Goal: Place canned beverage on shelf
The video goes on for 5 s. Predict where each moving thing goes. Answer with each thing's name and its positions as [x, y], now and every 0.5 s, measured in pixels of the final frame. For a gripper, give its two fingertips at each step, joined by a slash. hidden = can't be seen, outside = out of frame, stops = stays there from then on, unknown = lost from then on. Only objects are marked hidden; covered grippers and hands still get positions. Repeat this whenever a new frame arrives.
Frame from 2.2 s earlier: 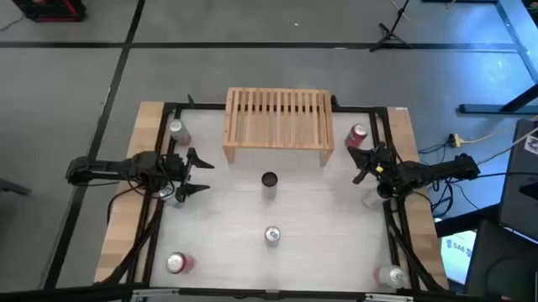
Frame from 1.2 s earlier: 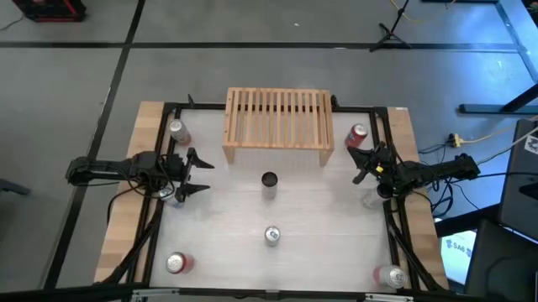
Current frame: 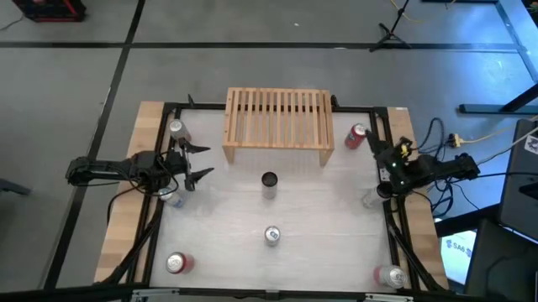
robot's right gripper: [367, 130]/[367, 130] [398, 102]/[398, 102] [392, 93]/[392, 93] [346, 97]/[346, 97] [364, 102]/[364, 102] [369, 106]/[371, 105] [363, 123]/[381, 118] [365, 123]/[386, 118] [355, 128]/[374, 124] [351, 133]/[369, 129] [352, 133]/[365, 129]

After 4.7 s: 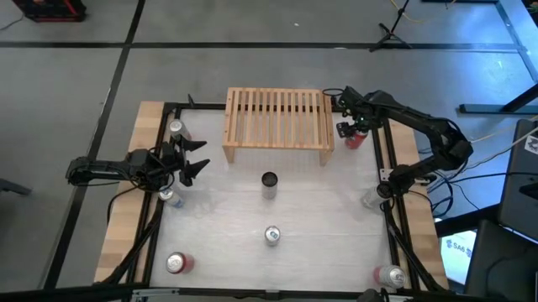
red soda can: [356, 137] [349, 121] [342, 105] [335, 89] [323, 95] [315, 100] [310, 109] [326, 122] stops
robot's right gripper: [350, 133]/[367, 128] [353, 134]/[367, 130] [358, 107]/[372, 102] [338, 87]/[349, 79] [317, 95]/[328, 84] [317, 96]/[327, 84] [309, 111]/[316, 97] [328, 122]/[334, 108] [329, 122]/[334, 108] [324, 123]/[328, 107] [323, 122]/[329, 102]

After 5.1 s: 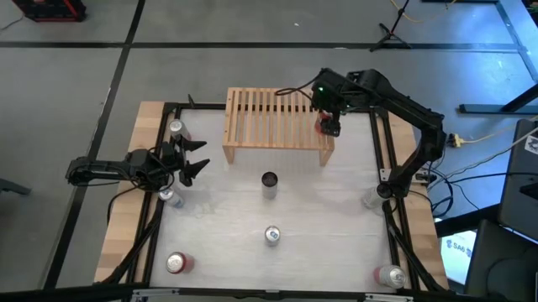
robot's left gripper: [208, 144]/[210, 160] [207, 143]/[210, 160] [200, 142]/[198, 160] [204, 142]/[202, 162] [202, 150]/[190, 167] [222, 167]/[212, 182] [229, 179]/[219, 196] [231, 176]/[223, 192] [228, 176]/[228, 191] stops
robot's right gripper: [323, 122]/[329, 101] [322, 113]/[329, 92] [320, 115]/[328, 95] [309, 144]/[316, 121] [308, 176]/[311, 150] [315, 203]/[315, 174] [299, 213]/[300, 186] [279, 206]/[282, 182] [267, 196]/[274, 176] [264, 190]/[272, 171] [266, 185]/[274, 166]

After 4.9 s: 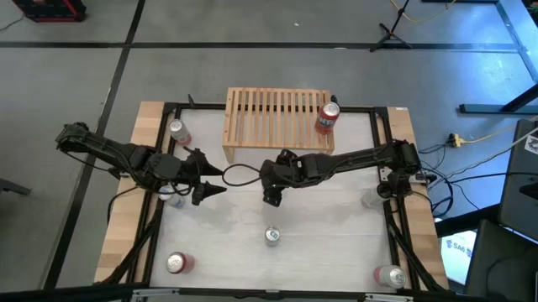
robot's left gripper: [225, 174]/[227, 189] [227, 178]/[229, 193] [228, 177]/[230, 192] [227, 176]/[228, 191] [188, 143]/[198, 156] [169, 122]/[187, 131] [168, 118]/[186, 126] [162, 123]/[180, 131] [175, 145]/[188, 155] [178, 168]/[186, 181] [166, 182]/[171, 198]
robot's right gripper: [265, 186]/[273, 167] [291, 198]/[297, 176] [323, 198]/[330, 175] [324, 196]/[332, 174] [321, 197]/[329, 176] [320, 194]/[328, 173] stops

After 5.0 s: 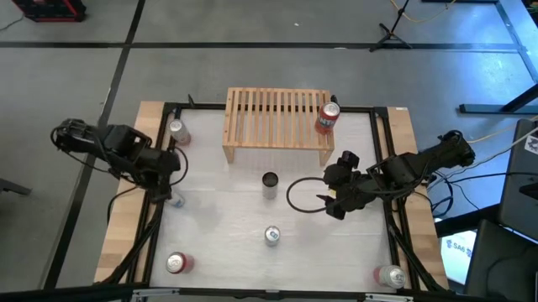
silver and blue can: [171, 197] [171, 197] [171, 197] [172, 197] [178, 199] [191, 197] [220, 182] [237, 155] [228, 185] [222, 206] [222, 208]
robot's left gripper: [166, 182]/[171, 198] [162, 183]/[166, 201] [164, 185]/[168, 202] [167, 188]/[170, 201] [170, 191]/[172, 202] [182, 189]/[184, 201] [210, 176]/[212, 189] [227, 133]/[233, 145] [222, 170]/[225, 183] [217, 200]/[219, 212] [218, 199]/[220, 213]
robot's right gripper: [317, 194]/[324, 172] [315, 195]/[323, 173] [314, 195]/[322, 173] [314, 193]/[322, 171] [314, 194]/[322, 172] [315, 196]/[322, 173] [315, 197]/[322, 175] [315, 196]/[322, 173] [316, 197]/[322, 175] [308, 207]/[313, 185] [309, 208]/[313, 186]

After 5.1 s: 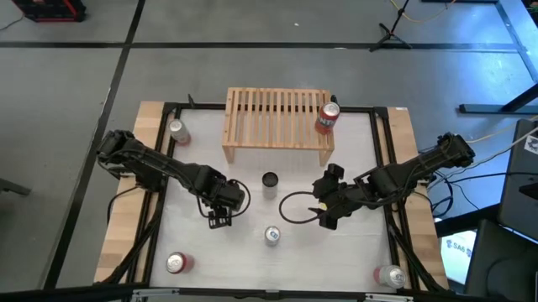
red soda can: [180, 263] [180, 263] [180, 263] [180, 263] [180, 263] [180, 263] [180, 263] [180, 263] [182, 263] [184, 261] [192, 252]
robot's left gripper: [219, 198]/[221, 212] [217, 199]/[220, 215] [215, 195]/[216, 214] [178, 235]/[179, 256] [172, 250]/[174, 270] [175, 251]/[176, 270] [178, 249]/[179, 268] [180, 251]/[181, 271] [182, 249]/[184, 271] [182, 248]/[185, 267] [188, 240]/[192, 257]

